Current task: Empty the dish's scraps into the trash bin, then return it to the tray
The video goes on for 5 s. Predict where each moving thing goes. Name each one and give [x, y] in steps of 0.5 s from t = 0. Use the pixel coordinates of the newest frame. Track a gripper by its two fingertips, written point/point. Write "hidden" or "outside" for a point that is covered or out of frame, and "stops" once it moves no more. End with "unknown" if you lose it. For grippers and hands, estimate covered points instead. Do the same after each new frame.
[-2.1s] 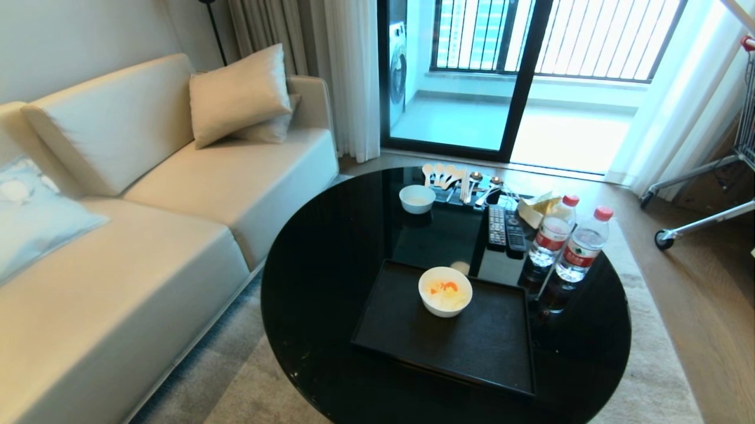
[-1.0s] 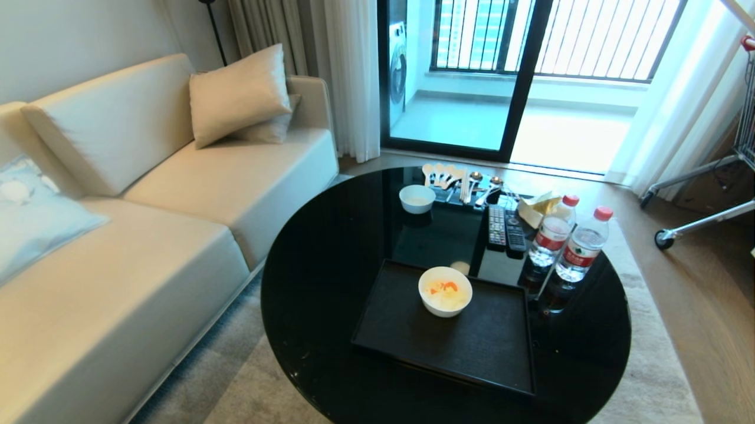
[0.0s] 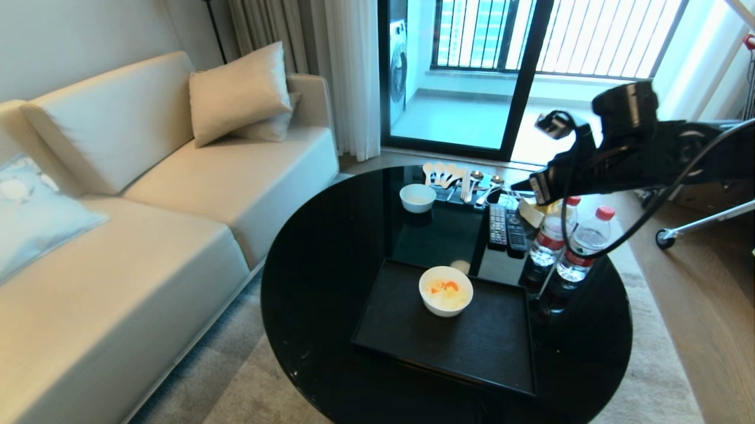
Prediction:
white bowl: [445, 291] [445, 291] [445, 291] [445, 291] [445, 291] [445, 291] [446, 293] [447, 294] [460, 298] [487, 294] [543, 309]
robot's right gripper: [513, 187]/[514, 186] [479, 252]/[502, 253] [457, 280]/[493, 278] [452, 287]/[492, 283] [451, 291]/[491, 287] [457, 291]/[486, 288] [469, 294]/[471, 294] [467, 298]/[469, 298] [483, 295]/[485, 296] [511, 298]/[513, 298] [568, 309]/[570, 310]

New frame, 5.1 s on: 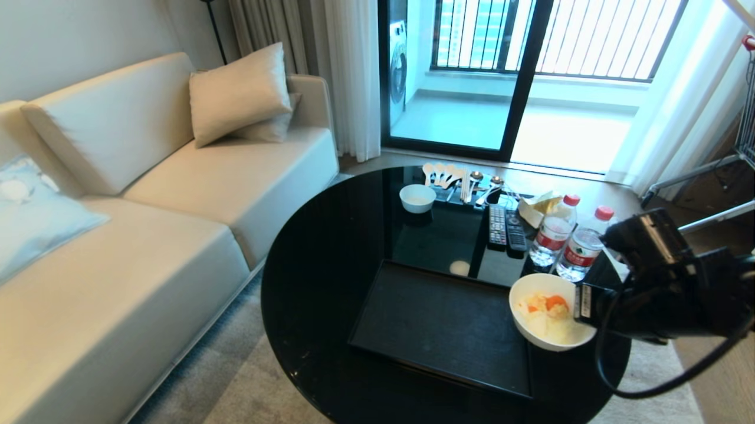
white bowl: [552, 312] [639, 383] [658, 399] [661, 400] [662, 400] [663, 400] [664, 399] [664, 400] [663, 400] [667, 400] [670, 402]
robot's right gripper: [580, 317]/[583, 317] [674, 395]/[677, 396] [695, 419]/[698, 420] [697, 420]/[700, 421] [699, 423]/outside [700, 423]/[703, 423] [700, 419]/[703, 420] [701, 420]/[704, 421] [701, 421]/[704, 422] [706, 421]/[709, 423] [709, 422]/[712, 423]

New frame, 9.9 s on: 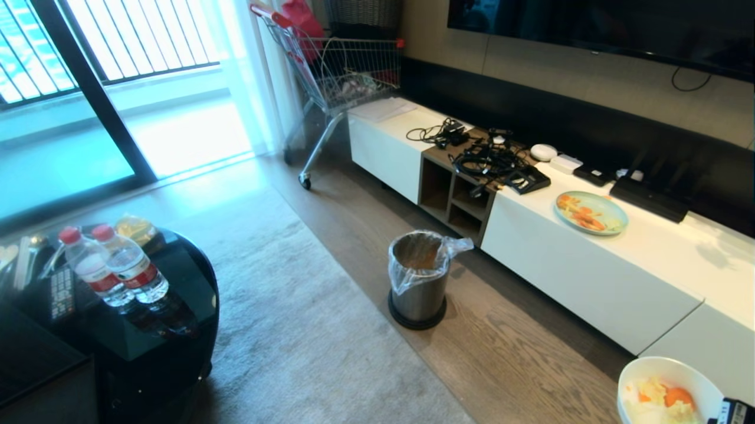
white bowl: [672, 405] [669, 376] [666, 361] [662, 346] [662, 344] [663, 346] [658, 341] [611, 256] [537, 170] [495, 135] [477, 114]
robot's right gripper: outside [704, 394]/[707, 395] [696, 357]/[699, 359] [694, 354]/[697, 355] [696, 357]/[699, 358] [696, 358]/[699, 359] [693, 355]/[696, 356] [642, 258]/[645, 259] [556, 171]/[558, 171] [522, 130]/[524, 130] [502, 102]/[504, 102]

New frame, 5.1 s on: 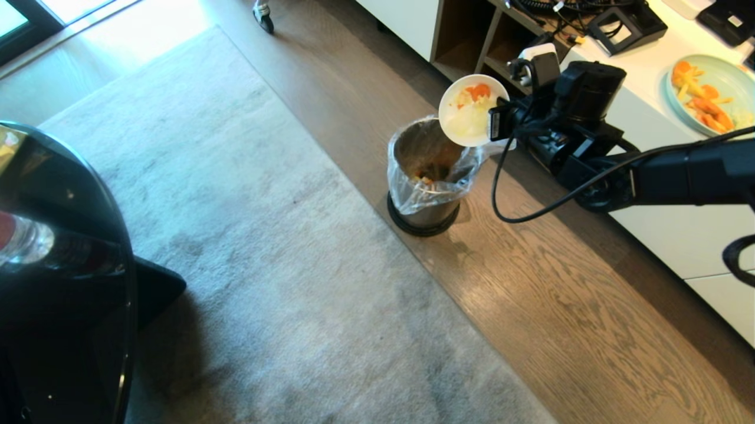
white bowl: [474, 111] [454, 122] [449, 118] [449, 112] [445, 111] [444, 112] [444, 114] [445, 108] [449, 97] [453, 72] [452, 62]
robot's right gripper: [500, 100]/[502, 99] [475, 100]/[476, 99] [474, 98]/[475, 97] [470, 89]/[472, 88] [462, 88]/[464, 87] [462, 94]/[463, 93] [463, 92]/[464, 91] [467, 86]/[469, 84] [468, 86]/[469, 84] [481, 50]/[483, 49] [480, 39]/[482, 38]

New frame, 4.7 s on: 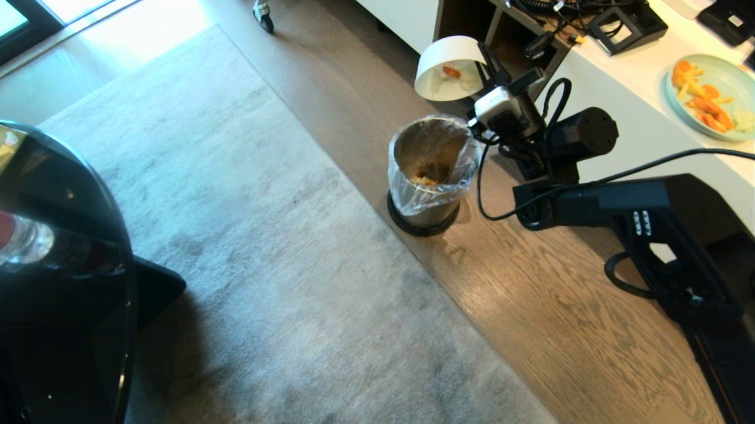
white bowl: [451, 68] [455, 53] [464, 31] [468, 21] [504, 14] [552, 19] [579, 1] [588, 63] [675, 249] [709, 291] [743, 333]
robot's right gripper: [479, 46]/[481, 44] [481, 34]/[484, 33] [493, 5]/[495, 3] outside outside outside outside [623, 40]/[626, 39] [721, 230]/[724, 229] outside outside

